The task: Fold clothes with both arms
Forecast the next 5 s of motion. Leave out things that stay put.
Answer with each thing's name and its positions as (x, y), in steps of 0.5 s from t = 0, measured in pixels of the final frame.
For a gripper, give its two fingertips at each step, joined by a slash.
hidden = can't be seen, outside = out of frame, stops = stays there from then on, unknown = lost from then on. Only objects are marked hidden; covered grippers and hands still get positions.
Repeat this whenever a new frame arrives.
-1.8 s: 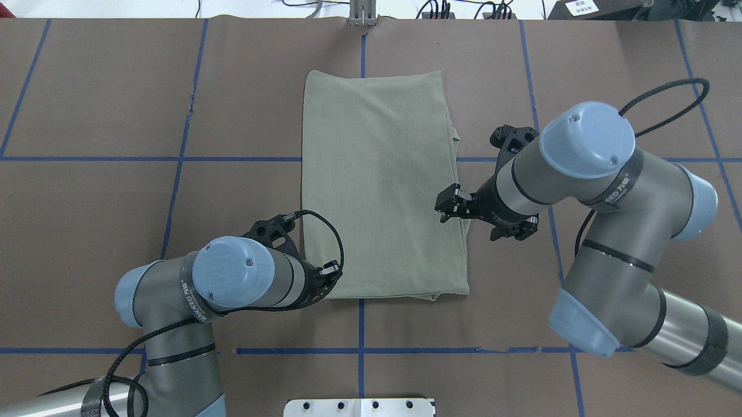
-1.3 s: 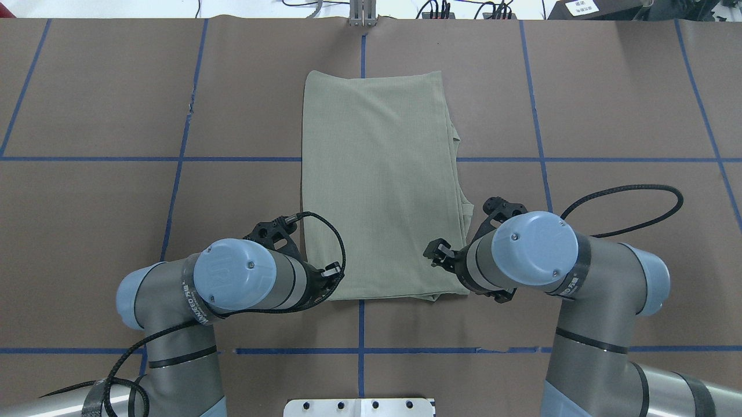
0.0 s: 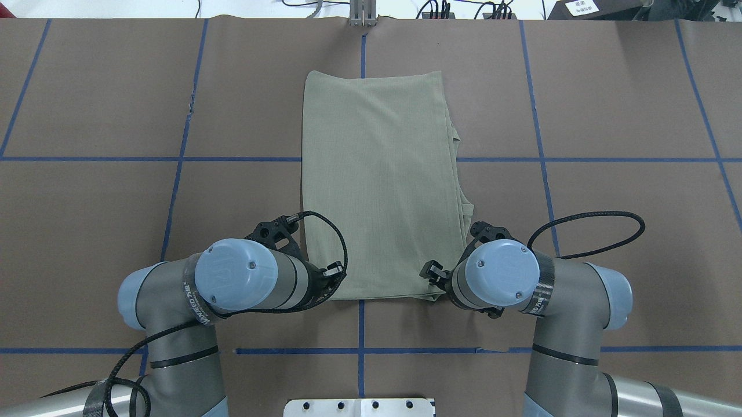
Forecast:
olive green shirt: (384, 188) (384, 188) (384, 188) (384, 188) (384, 189) (385, 191) (384, 206) (382, 248) (378, 251) (378, 235) (378, 219)
robot's left gripper: (327, 290)/(329, 289) (327, 290)/(329, 289) (327, 290)/(329, 289) (327, 290)/(329, 289) (328, 290)/(329, 289) (328, 290)/(330, 289) (333, 299)/(335, 297) (330, 355)/(332, 354) (316, 366)/(318, 365) (309, 299)/(311, 297) (313, 234)/(315, 233)
robot's right gripper: (434, 281)/(474, 304) (427, 278)/(466, 300) (427, 277)/(465, 299) (428, 277)/(465, 298) (438, 284)/(450, 291) (440, 283)/(442, 284) (438, 284)/(440, 285) (434, 332)/(436, 333) (431, 341)/(434, 343) (425, 273)/(427, 275) (433, 201)/(435, 203)

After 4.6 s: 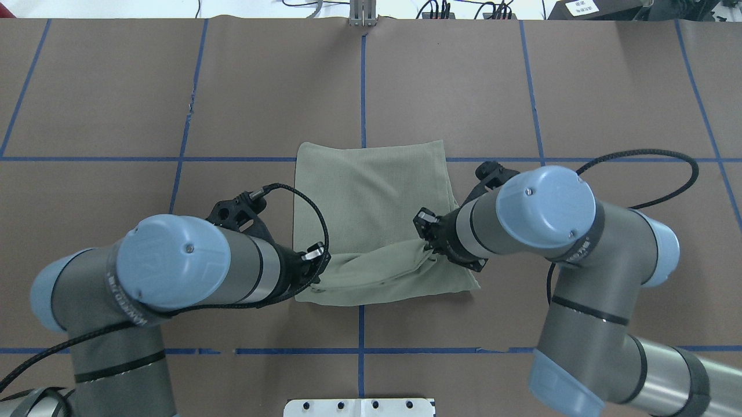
olive green shirt: (378, 226) (378, 216) (377, 211) (377, 207) stops
robot's left gripper: (312, 280)/(314, 279) (311, 219)/(313, 217) (313, 189)/(314, 187) (311, 163)/(314, 160) (271, 124)/(297, 105) (236, 103)/(271, 81) (122, 60)/(164, 51) outside/(23, 63) outside outside outside
robot's right gripper: (428, 249)/(430, 251) (426, 189)/(427, 190) (419, 164)/(420, 165) (417, 157)/(419, 159) (415, 120)/(436, 138) (430, 96)/(463, 122) (522, 65)/(562, 78) (677, 55)/(722, 56) outside outside outside

